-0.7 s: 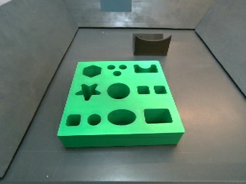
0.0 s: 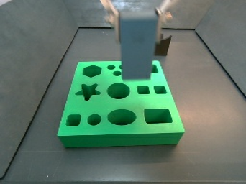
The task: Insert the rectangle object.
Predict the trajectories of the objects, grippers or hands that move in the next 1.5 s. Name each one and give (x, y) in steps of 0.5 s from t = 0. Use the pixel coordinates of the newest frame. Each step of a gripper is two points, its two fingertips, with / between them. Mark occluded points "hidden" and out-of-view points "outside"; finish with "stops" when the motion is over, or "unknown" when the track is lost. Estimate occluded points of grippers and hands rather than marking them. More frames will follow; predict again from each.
blue rectangular block: (138, 45) (155, 81) (162, 91) (167, 96)
robot gripper: (119, 42)/(157, 42) (136, 80)/(174, 80) (144, 91)/(181, 91) (149, 96)/(185, 95)

